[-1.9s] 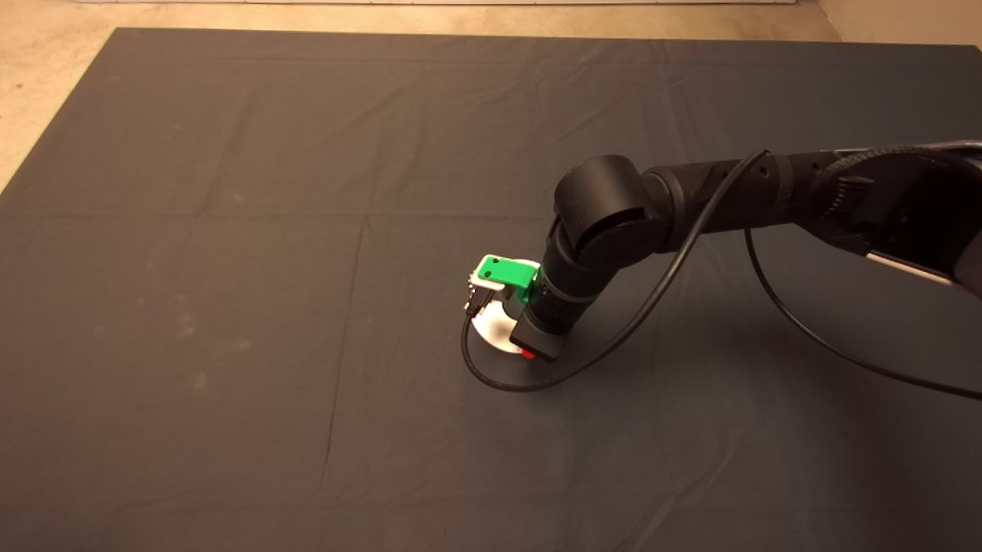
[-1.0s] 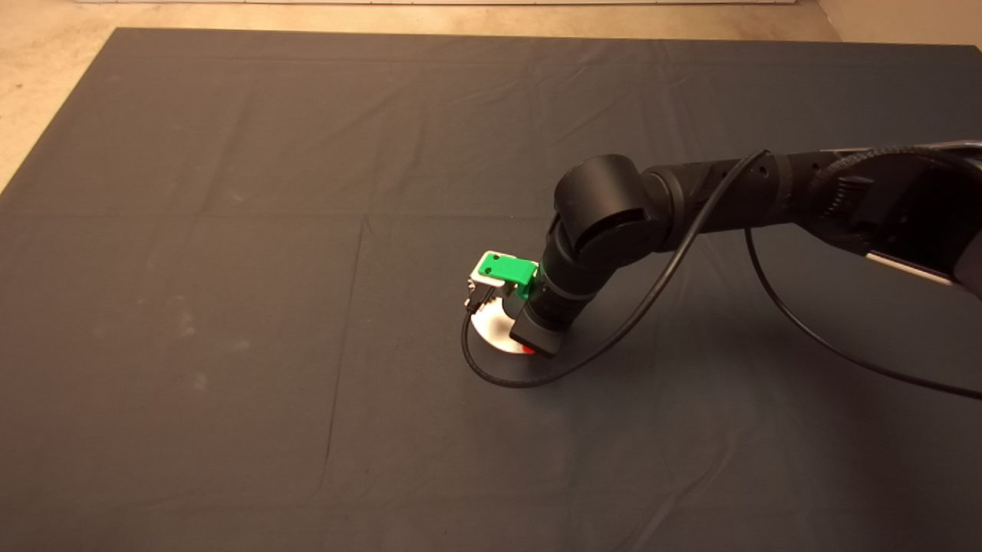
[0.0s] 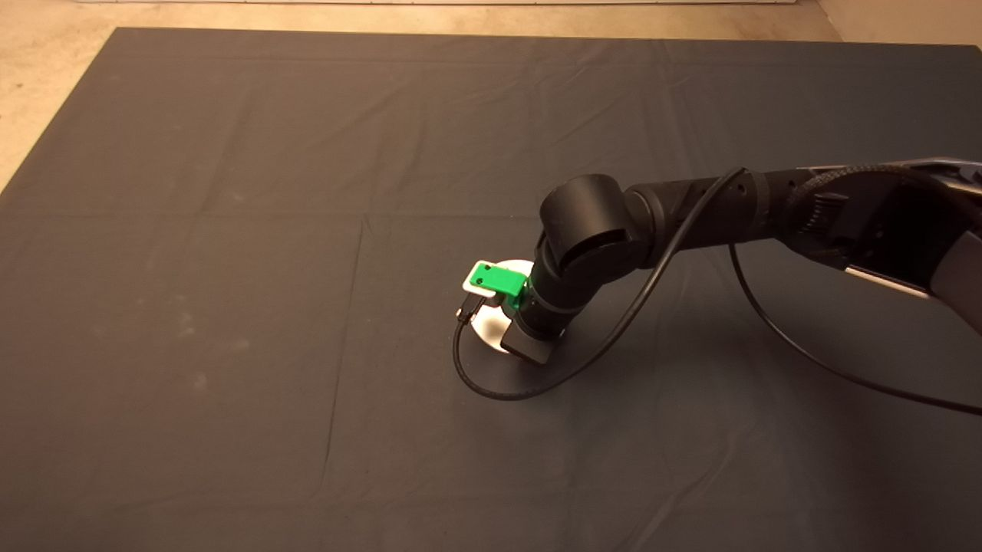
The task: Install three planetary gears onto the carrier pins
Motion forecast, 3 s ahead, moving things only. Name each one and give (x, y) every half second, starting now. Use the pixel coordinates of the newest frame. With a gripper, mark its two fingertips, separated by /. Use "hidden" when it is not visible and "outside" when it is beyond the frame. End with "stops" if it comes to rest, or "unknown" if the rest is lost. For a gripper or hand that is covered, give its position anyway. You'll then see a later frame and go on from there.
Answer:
robot's right gripper: (520, 351)/(532, 329) (520, 350)/(531, 327) (519, 350)/(532, 327) (517, 353)/(531, 325) (569, 323)/(590, 293) (780, 382)/(821, 354) (844, 461)/(908, 443)

